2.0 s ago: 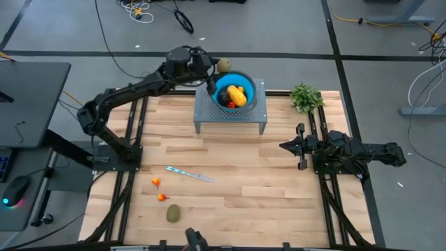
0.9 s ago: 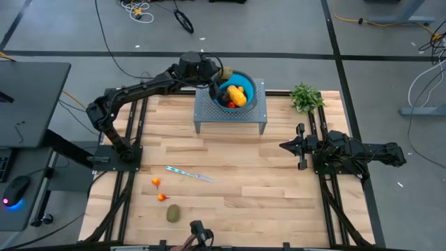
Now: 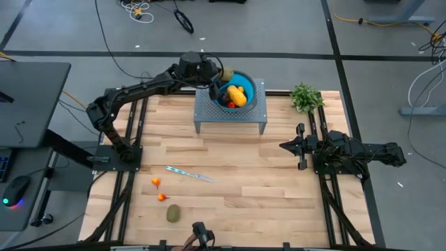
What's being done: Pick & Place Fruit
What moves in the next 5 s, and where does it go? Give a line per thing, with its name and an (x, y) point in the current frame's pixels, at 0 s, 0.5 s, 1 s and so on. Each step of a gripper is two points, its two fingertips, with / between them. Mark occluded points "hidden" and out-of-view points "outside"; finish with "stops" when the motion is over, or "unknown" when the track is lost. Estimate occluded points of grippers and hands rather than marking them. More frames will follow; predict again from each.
brown kiwi: (226, 75) (226, 84) stops
robot's left gripper: (224, 70)/(228, 81) (224, 70)/(228, 82) (222, 65)/(226, 78) (221, 69)/(225, 82) (219, 72)/(223, 84) (221, 81)/(222, 87) (222, 83)/(222, 85) (222, 84)/(222, 85) (222, 87)/(222, 87) (220, 87)/(220, 87) (216, 88)/(216, 88)

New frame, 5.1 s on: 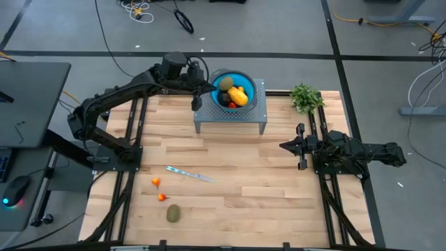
robot's left gripper: (216, 90)/(216, 90) (220, 112)/(220, 112) (219, 138)/(219, 138) (219, 146)/(219, 146) (213, 172)/(213, 172) (201, 197)/(201, 197) (190, 202)/(190, 202) (175, 195)/(175, 195) (171, 206)/(171, 206) (166, 224)/(166, 224) (161, 227)/(161, 227)

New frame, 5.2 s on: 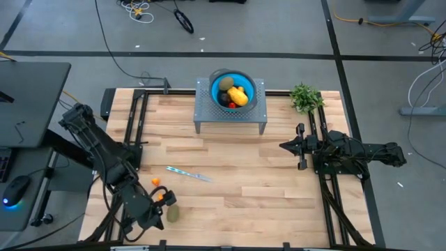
robot's left gripper: (162, 229)/(162, 229) (163, 230)/(163, 230) (163, 232)/(163, 232) (167, 225)/(167, 225) (169, 222)/(165, 222) (176, 218)/(163, 221) (178, 214)/(162, 218) (179, 212)/(162, 216) (176, 208)/(160, 212) (178, 211)/(161, 215) (180, 213)/(163, 215)

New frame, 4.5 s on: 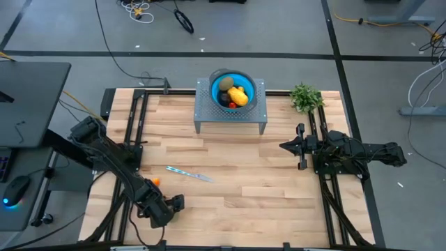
brown kiwi: (174, 213) (174, 213) hidden hidden hidden hidden (170, 213) (170, 213) (176, 211) (187, 208) (199, 195)
robot's left gripper: (178, 211)/(161, 215) (180, 213)/(163, 215) (181, 215)/(165, 216) (181, 215)/(165, 216) (180, 214)/(167, 216) (179, 215)/(167, 216) (177, 214)/(166, 214) (175, 212)/(163, 213) (187, 208)/(175, 215) (194, 204)/(183, 213) (206, 189)/(197, 201)

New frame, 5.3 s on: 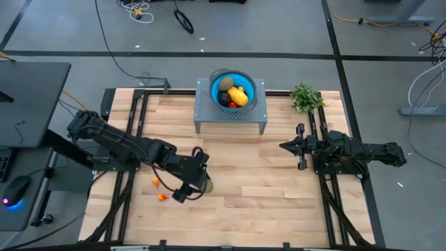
brown kiwi: (206, 185) (211, 166) (216, 147) (214, 129) (210, 112) (207, 98) (217, 87) (224, 79) (224, 76) (225, 74) (228, 76)
robot's left gripper: (210, 180)/(203, 193) (219, 157)/(216, 170) (221, 142)/(220, 155) (209, 115)/(209, 128) (205, 105)/(207, 118) (208, 92)/(212, 104) (216, 80)/(221, 91) (222, 73)/(227, 85) (222, 71)/(227, 82) (224, 68)/(229, 78) (229, 75)/(233, 85)

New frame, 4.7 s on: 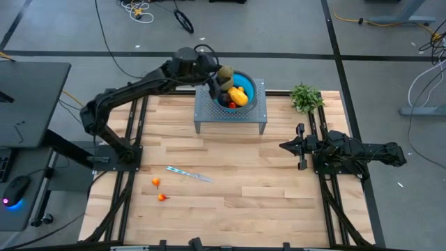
brown kiwi: (225, 73) (229, 79) (229, 81) (242, 84) stops
robot's left gripper: (225, 68)/(229, 78) (229, 76)/(233, 85) (229, 77)/(233, 87) (228, 76)/(234, 89) (227, 76)/(233, 89) (224, 71)/(229, 83) (227, 78)/(230, 86) (228, 80)/(229, 85) stops

